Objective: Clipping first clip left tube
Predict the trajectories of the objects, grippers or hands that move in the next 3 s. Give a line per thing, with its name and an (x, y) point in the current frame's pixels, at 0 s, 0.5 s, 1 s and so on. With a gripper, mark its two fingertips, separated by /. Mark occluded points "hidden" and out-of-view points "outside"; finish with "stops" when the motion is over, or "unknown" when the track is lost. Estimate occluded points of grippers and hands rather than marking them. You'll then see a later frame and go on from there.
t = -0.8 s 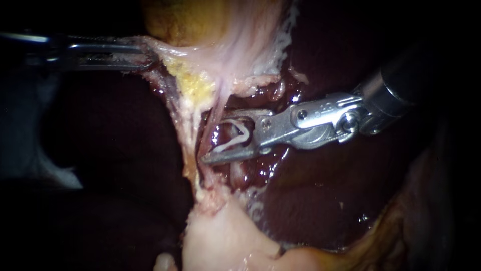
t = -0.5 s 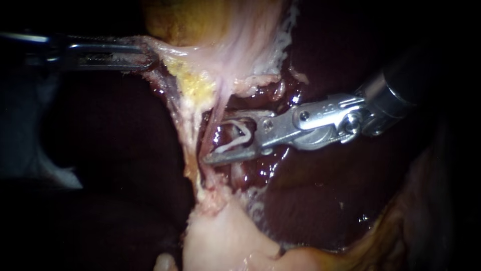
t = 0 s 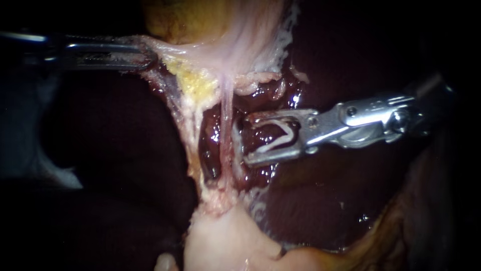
white surgical clip: (277, 135) (260, 146) (243, 157) (224, 168) (199, 188) (183, 203) (173, 210)
pale yellowish tissue tube: (191, 151) (191, 151) (191, 151) (190, 151) (187, 154) (183, 160) (178, 166)
right gripper: (247, 118)/(246, 160) (231, 130)/(228, 172) (215, 141)/(211, 183) (196, 153)/(192, 194) (171, 172)/(170, 213) (155, 190)/(154, 222) (148, 204)/(146, 221)

